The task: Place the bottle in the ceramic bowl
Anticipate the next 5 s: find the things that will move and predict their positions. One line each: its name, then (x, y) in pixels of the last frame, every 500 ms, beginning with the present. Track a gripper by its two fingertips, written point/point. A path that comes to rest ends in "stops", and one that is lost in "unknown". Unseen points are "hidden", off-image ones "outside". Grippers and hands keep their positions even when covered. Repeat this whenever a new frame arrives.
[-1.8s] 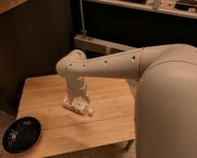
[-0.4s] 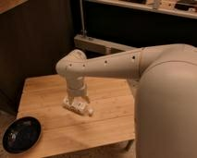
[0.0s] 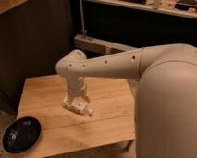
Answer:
robot's right gripper: (70, 103)/(89, 101) (70, 103)/(89, 101) (70, 103)/(89, 101) (70, 103)/(89, 101) (70, 102)/(89, 100) (76, 95)/(93, 90) (81, 90)/(92, 82) (81, 90)/(92, 82) (81, 91)/(92, 82) (84, 96)/(94, 86) (80, 101)/(89, 90)

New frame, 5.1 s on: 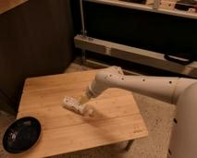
plastic bottle with white label: (77, 106) (77, 106) (77, 106) (77, 106) (74, 106) (60, 105) (44, 108) (32, 116) (22, 123) (22, 127) (23, 128)
robot's right gripper: (78, 103)/(87, 92) (73, 110)/(81, 98) (74, 112)/(81, 99) (76, 112)/(83, 100) (76, 108)/(78, 105) (67, 103)/(68, 102) (50, 108)/(50, 106) (39, 113)/(39, 111) (31, 120)/(31, 119) (31, 124)/(31, 123) (31, 124)/(31, 123)

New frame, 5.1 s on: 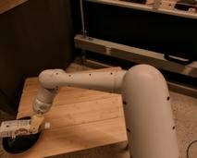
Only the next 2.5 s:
plastic bottle with white label: (23, 128) (22, 128) (21, 129) (19, 132) (21, 133) (22, 132)
robot's right gripper: (31, 124)/(31, 123) (31, 124)/(31, 123) (29, 126)/(30, 124) (26, 129)/(27, 128) (27, 136)/(29, 126) (26, 139)/(32, 121)

